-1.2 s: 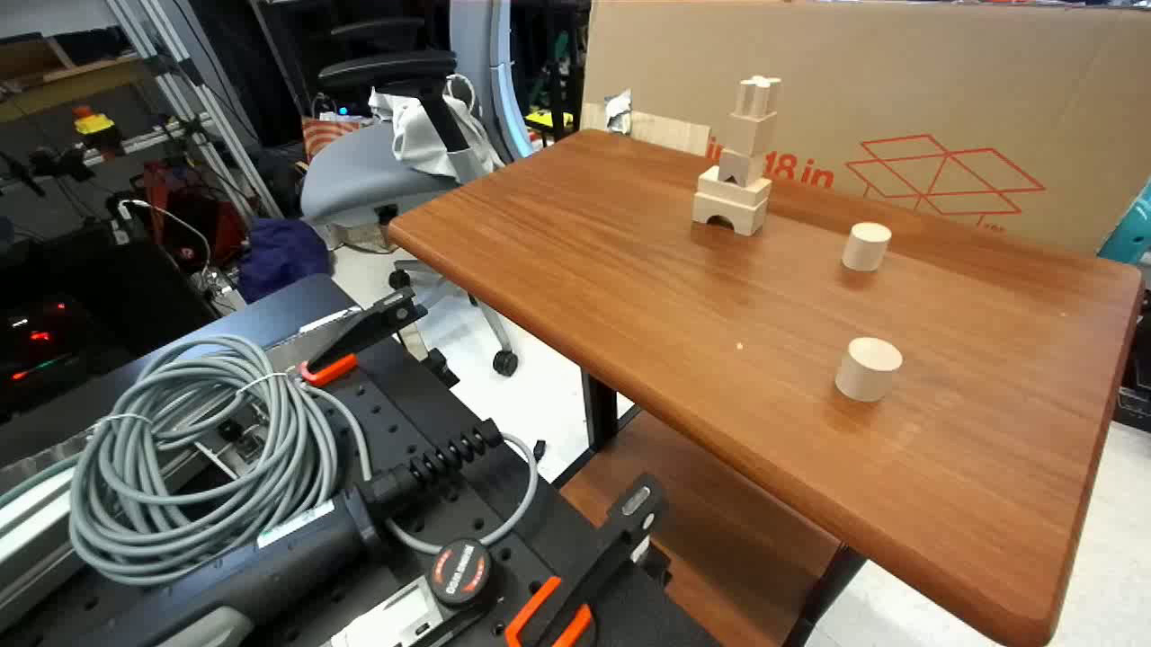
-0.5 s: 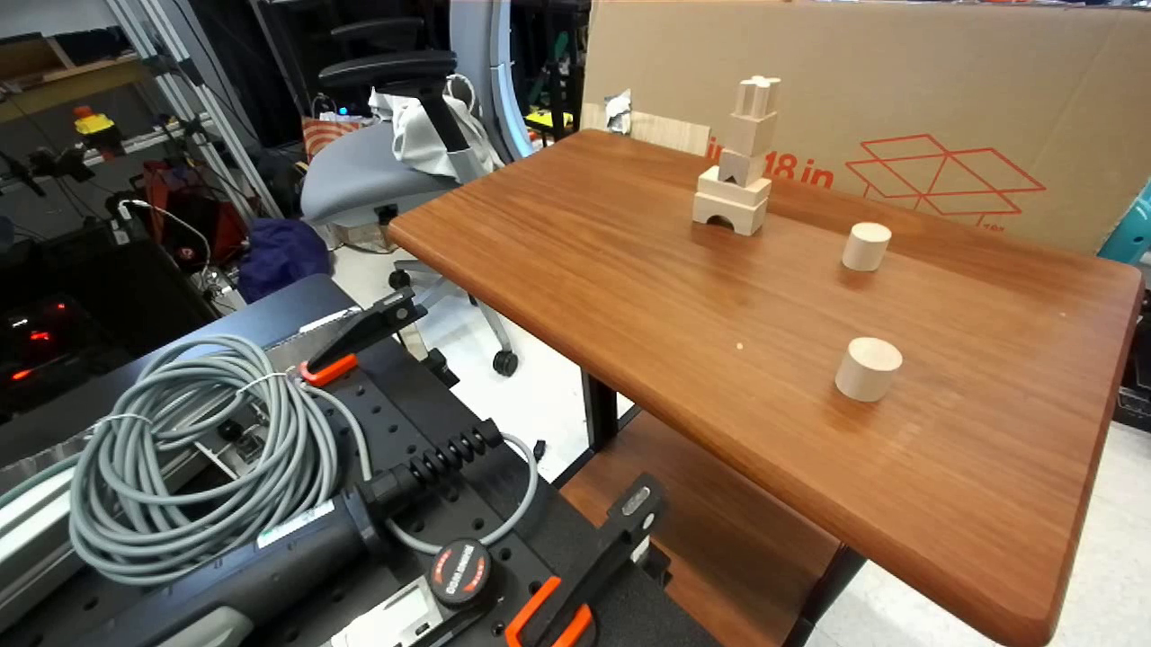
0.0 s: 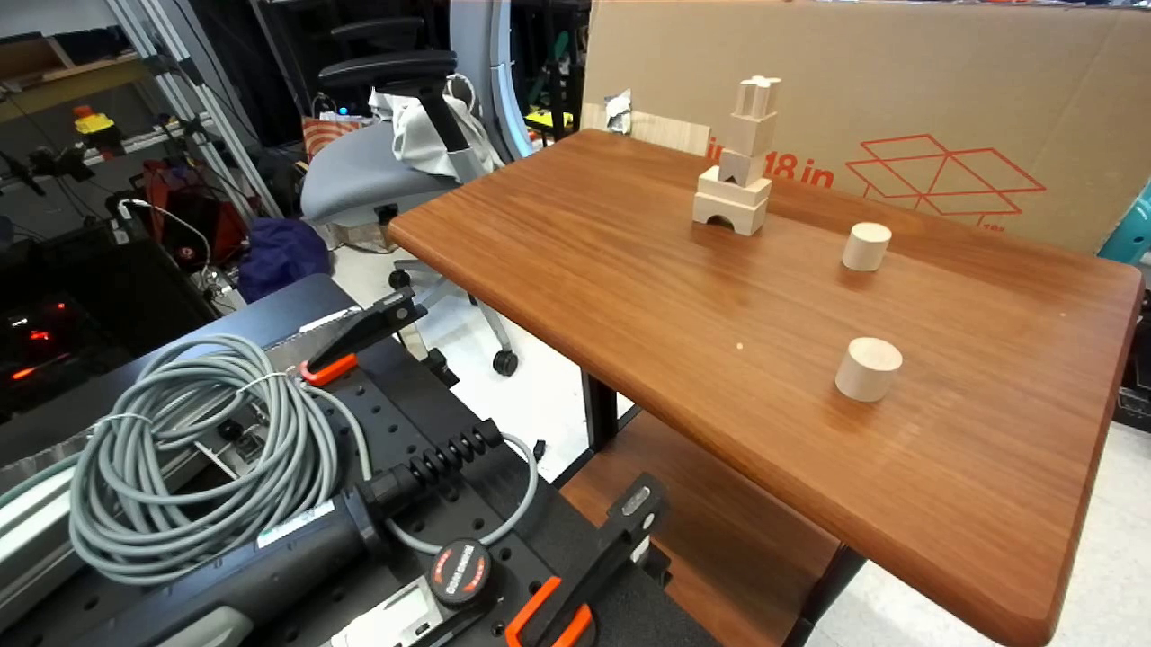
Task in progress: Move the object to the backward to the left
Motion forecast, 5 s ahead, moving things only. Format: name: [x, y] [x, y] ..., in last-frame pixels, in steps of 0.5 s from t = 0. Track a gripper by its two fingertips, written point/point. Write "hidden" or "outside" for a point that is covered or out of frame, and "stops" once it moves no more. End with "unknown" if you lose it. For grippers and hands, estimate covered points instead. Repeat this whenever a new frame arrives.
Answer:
small wooden cylinder block: [867, 246] [867, 246] [867, 246] [867, 246] [867, 246] [867, 246] [867, 246] [867, 246] [891, 249] [922, 253] [804, 241]
Robotiq two-finger gripper: outside outside outside outside [900, 88]/[1080, 120] [869, 155]/[1029, 188] [840, 217]/[981, 248] [828, 243]/[946, 261] [852, 253]/[942, 268] [886, 258]/[946, 273] [773, 244]/[821, 262]

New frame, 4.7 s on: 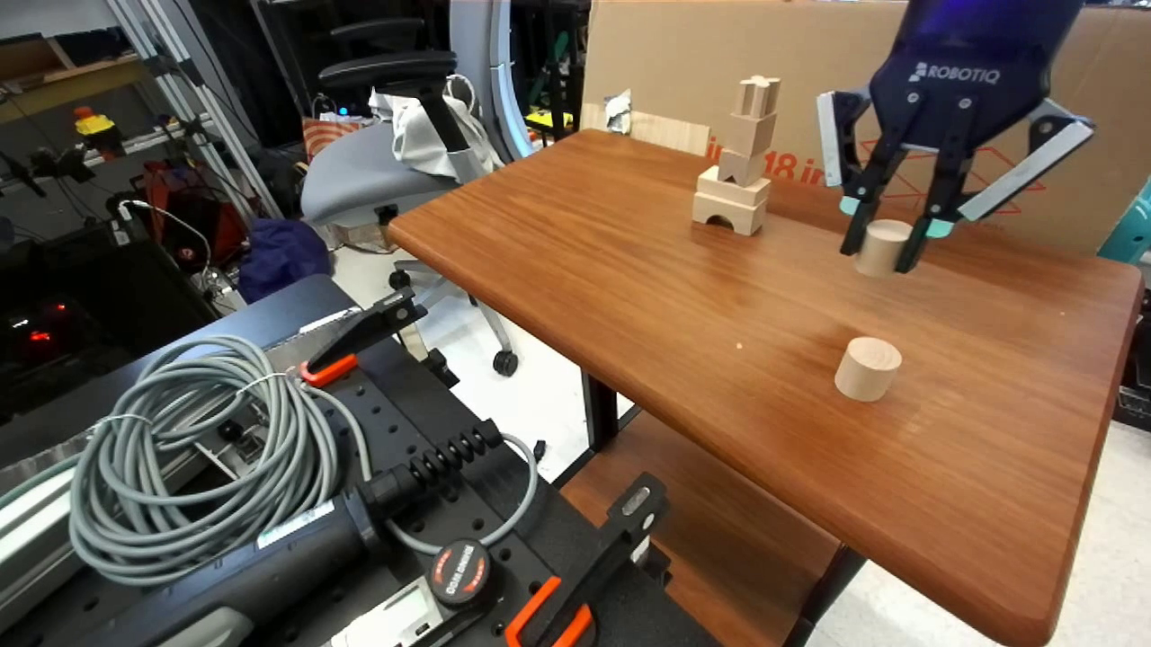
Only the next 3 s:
small wooden cylinder block: [881, 248] [741, 235] [655, 232] [637, 244] [627, 253] stops
Robotiq two-finger gripper: [847, 252]/[903, 270] [712, 239]/[753, 256] [633, 235]/[667, 246] [612, 250]/[648, 258] [602, 259]/[639, 267] [599, 246]/[647, 259] [609, 187]/[688, 216]

